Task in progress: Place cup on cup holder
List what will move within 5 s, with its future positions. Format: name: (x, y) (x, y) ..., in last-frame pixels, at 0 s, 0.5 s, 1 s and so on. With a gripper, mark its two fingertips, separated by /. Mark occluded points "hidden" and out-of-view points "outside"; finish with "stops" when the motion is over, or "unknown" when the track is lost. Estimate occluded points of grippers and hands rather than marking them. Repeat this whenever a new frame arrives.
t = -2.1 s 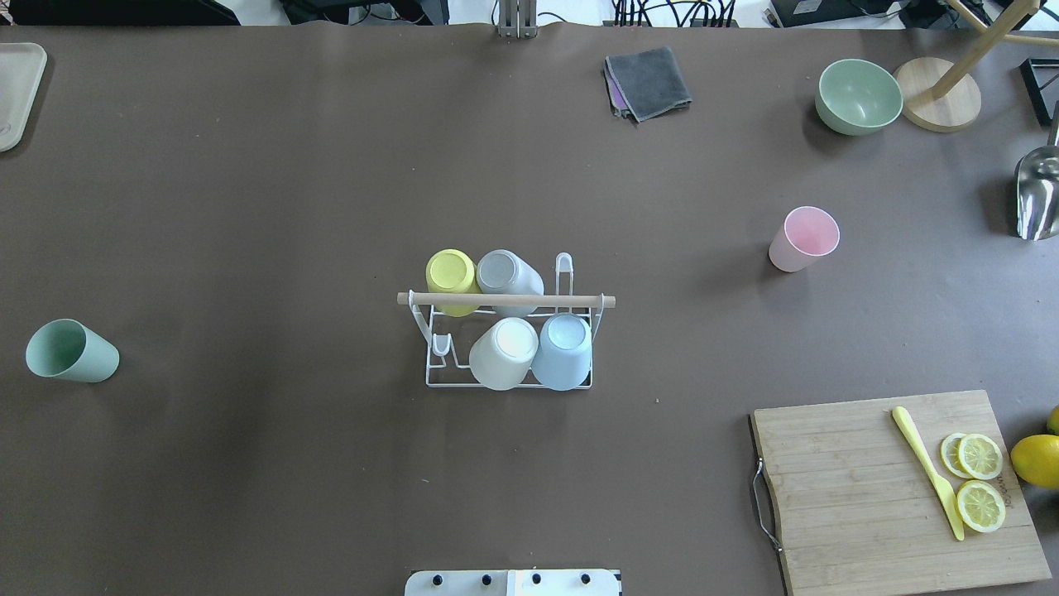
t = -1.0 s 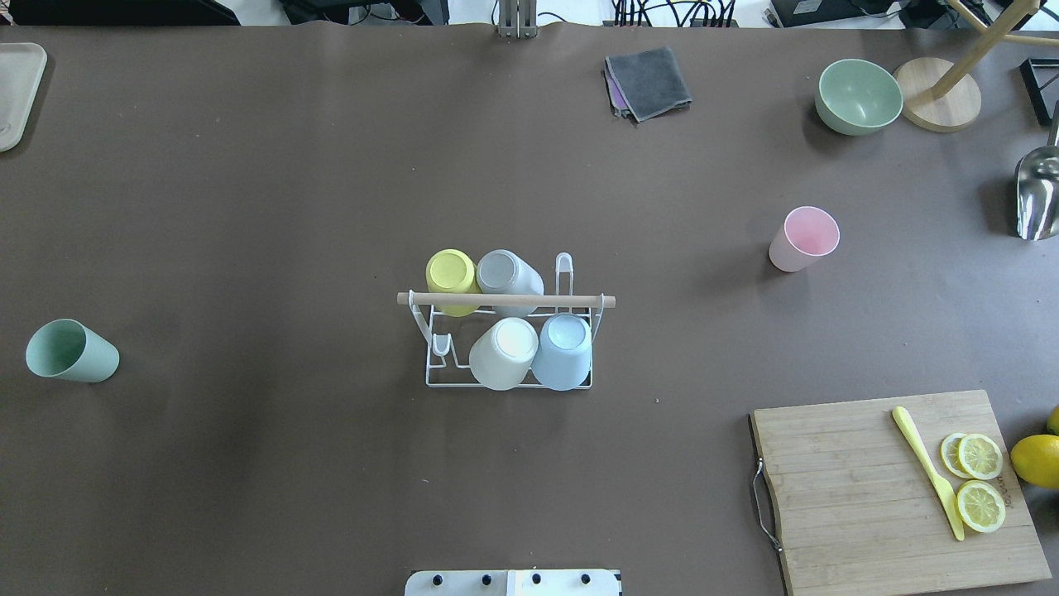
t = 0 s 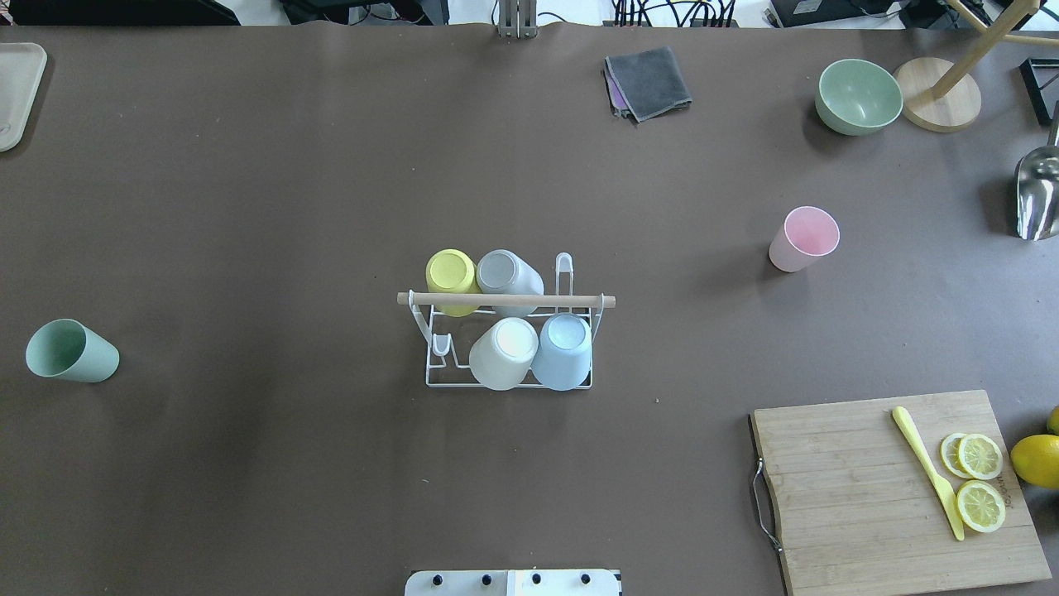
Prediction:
robot's left gripper: outside outside outside outside/(20, 213) (15, 232)/(77, 247) (35, 242)/(97, 263) (48, 258)/(100, 290) (67, 270)/(109, 311) (68, 286)/(106, 331) (66, 293)/(101, 336) (66, 297)/(100, 339)
robot's right gripper: outside outside outside outside (975, 181)/(1041, 171) (872, 148)/(935, 139) (813, 146)/(876, 142) (787, 161)/(846, 156) (781, 162)/(835, 152) (774, 166)/(825, 160) (770, 181)/(821, 177)

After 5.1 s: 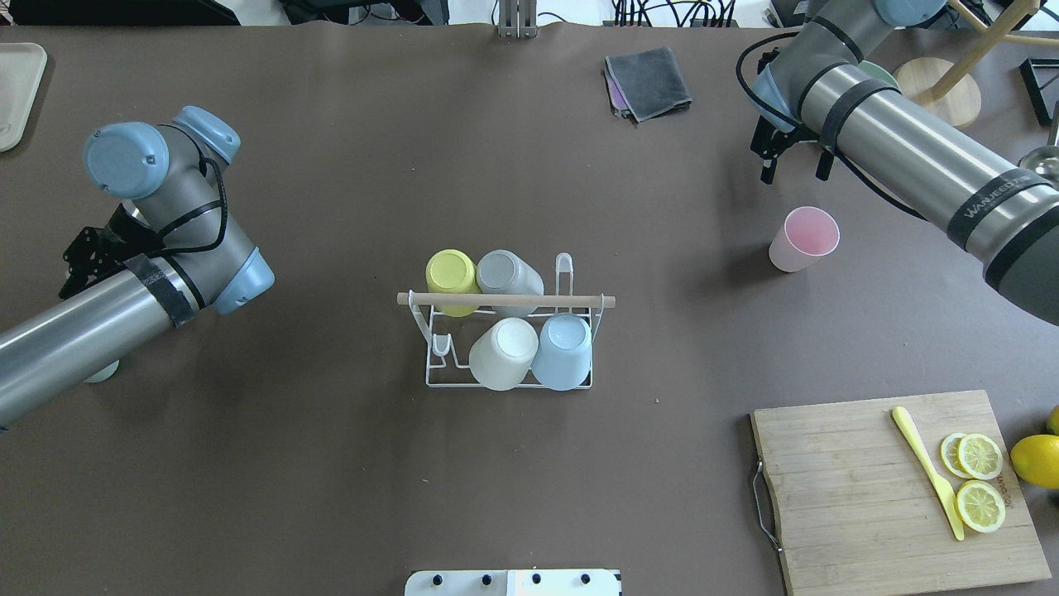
mint green cup: (71, 351) (71, 351) (71, 351) (71, 351) (71, 351) (71, 349) (73, 342) (74, 335) (91, 292) (145, 257) (205, 241)
robot's left gripper: (66, 298)/(99, 340) (59, 310)/(94, 351) (57, 323)/(94, 364) (49, 322)/(85, 364) (49, 325)/(84, 368) (46, 330)/(81, 372) (47, 338)/(74, 371) (48, 329)/(73, 359) (52, 283)/(78, 312) (117, 246)/(147, 277) (197, 227)/(229, 256)
robot's right gripper: (767, 184)/(818, 180) (750, 202)/(801, 194) (746, 213)/(796, 201) (751, 224)/(801, 209) (759, 236)/(808, 217) (770, 241)/(819, 218) (768, 243)/(817, 220) (763, 252)/(812, 229) (764, 260)/(811, 236) stops

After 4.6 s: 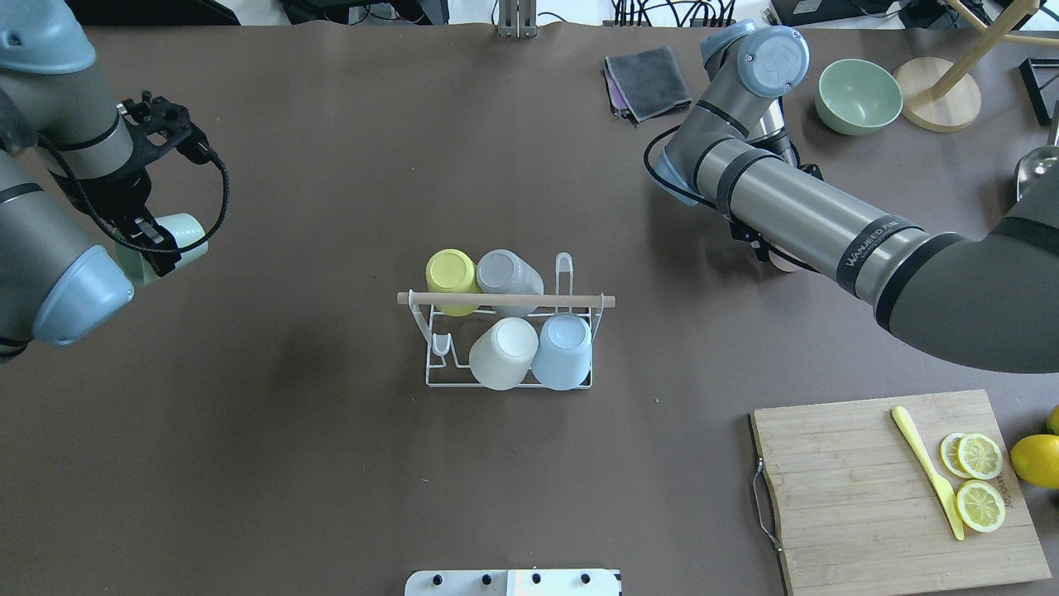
mint green cup: (161, 248) (221, 238) (268, 235) (303, 244) (345, 301) (381, 349) (404, 336) (423, 321) (432, 320) (439, 323) (441, 350)
pink cup: (804, 238) (804, 238) (804, 238) (804, 238) (807, 220) (810, 192) (815, 140) (819, 118) (815, 102) (762, 106) (709, 100)
robot's left gripper: (137, 239)/(168, 269) (209, 230)/(240, 258) (252, 233)/(282, 264) (295, 239)/(326, 273) (349, 290)/(387, 326) (365, 338)/(407, 373) (389, 327)/(432, 359) (406, 314)/(450, 344) (415, 310)/(458, 339) (421, 313)/(464, 342) (409, 316)/(470, 356)
robot's right gripper: (767, 262)/(814, 238) (768, 262)/(815, 238) (768, 262)/(816, 239) (775, 263)/(813, 244) (777, 257)/(812, 239) (790, 214)/(826, 198) (788, 158)/(825, 143) (786, 135)/(822, 120) (780, 110)/(818, 93) (720, 110)/(758, 94) (662, 99)/(699, 83)

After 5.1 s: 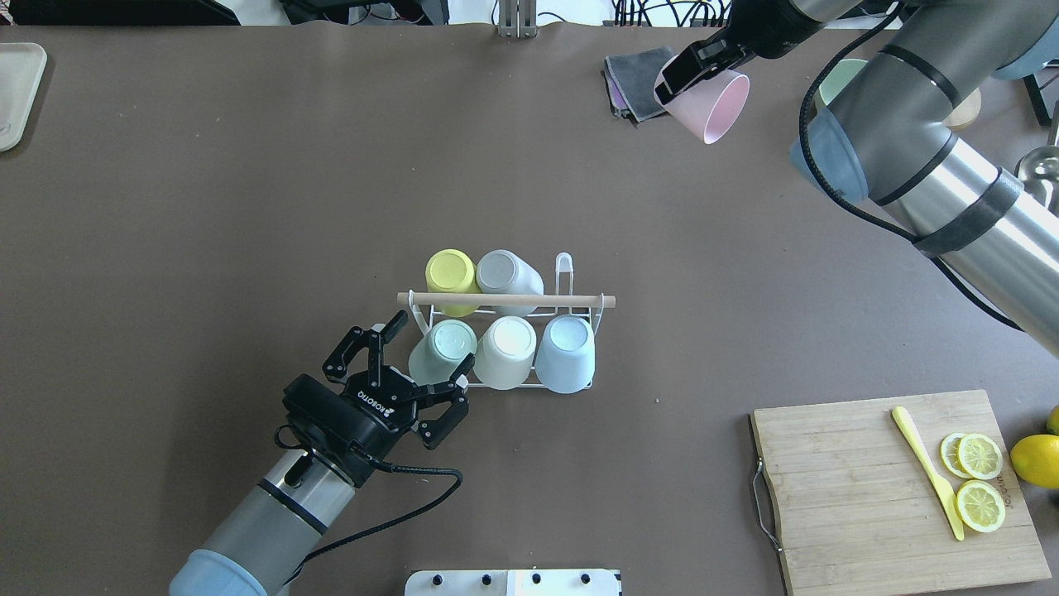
pink cup: (703, 99) (671, 87) (646, 85) (632, 97) (617, 117) (607, 132) (589, 164) (576, 193) (565, 205) (555, 217) (547, 230)
robot's left gripper: (409, 316)/(470, 357) (409, 308)/(473, 350) (379, 244)/(446, 300) (357, 195)/(424, 252) (256, 170)/(318, 209) (41, 172)/(109, 180) outside outside outside outside outside
robot's right gripper: (658, 97)/(694, 80) (626, 87)/(658, 62) (607, 88)/(636, 58) (600, 100)/(626, 66) (581, 123)/(606, 88) (577, 130)/(599, 95) (556, 170)/(575, 132) (548, 196)/(564, 158) (549, 205)/(563, 166) (520, 211)/(536, 174) (520, 232)/(534, 195)

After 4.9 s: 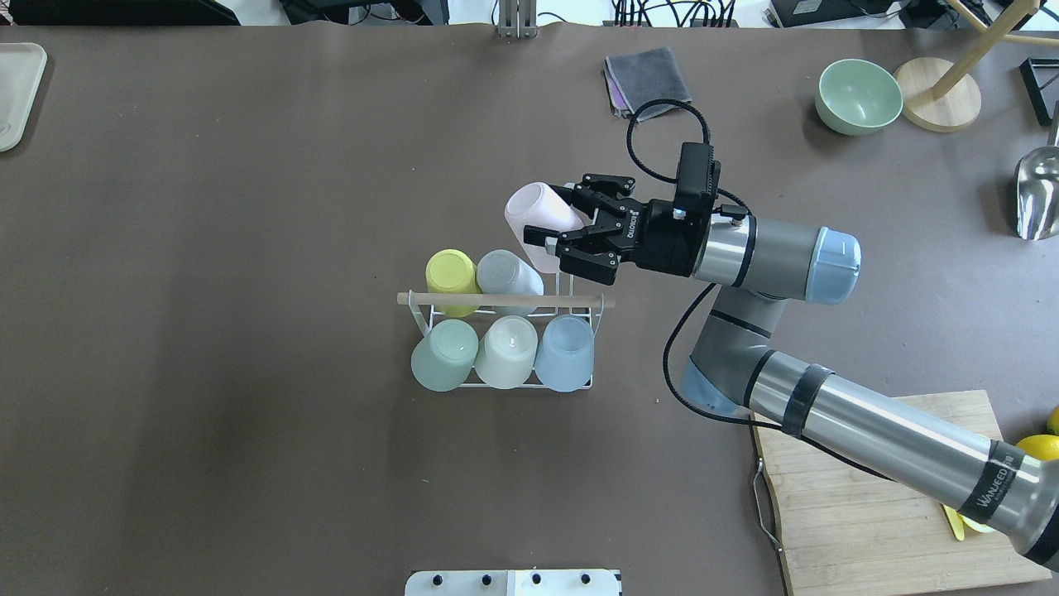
pink cup: (546, 227) (549, 243) (555, 248) (561, 252) (563, 254) (565, 257) (565, 264) (564, 275) stops
robot's right gripper: (519, 228)/(534, 191) (524, 247)/(537, 209) (528, 250)/(541, 213) (539, 255)/(552, 217) (543, 256)/(555, 218) (541, 261)/(553, 223) (542, 263)/(554, 226) (546, 261)/(563, 210) (559, 211)/(579, 159) (594, 94)/(633, 56) (644, 104)/(697, 82)

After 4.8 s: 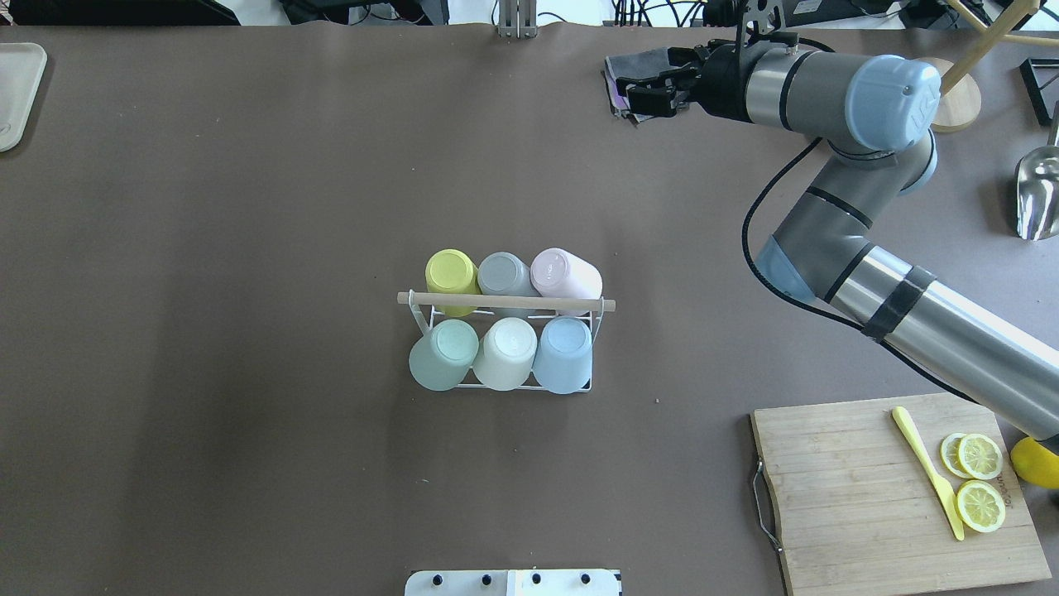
robot's right gripper: (617, 84)/(665, 56) (684, 148)/(739, 131) (782, 217)/(844, 205) (916, 232)/(991, 225) outside outside outside outside outside stops

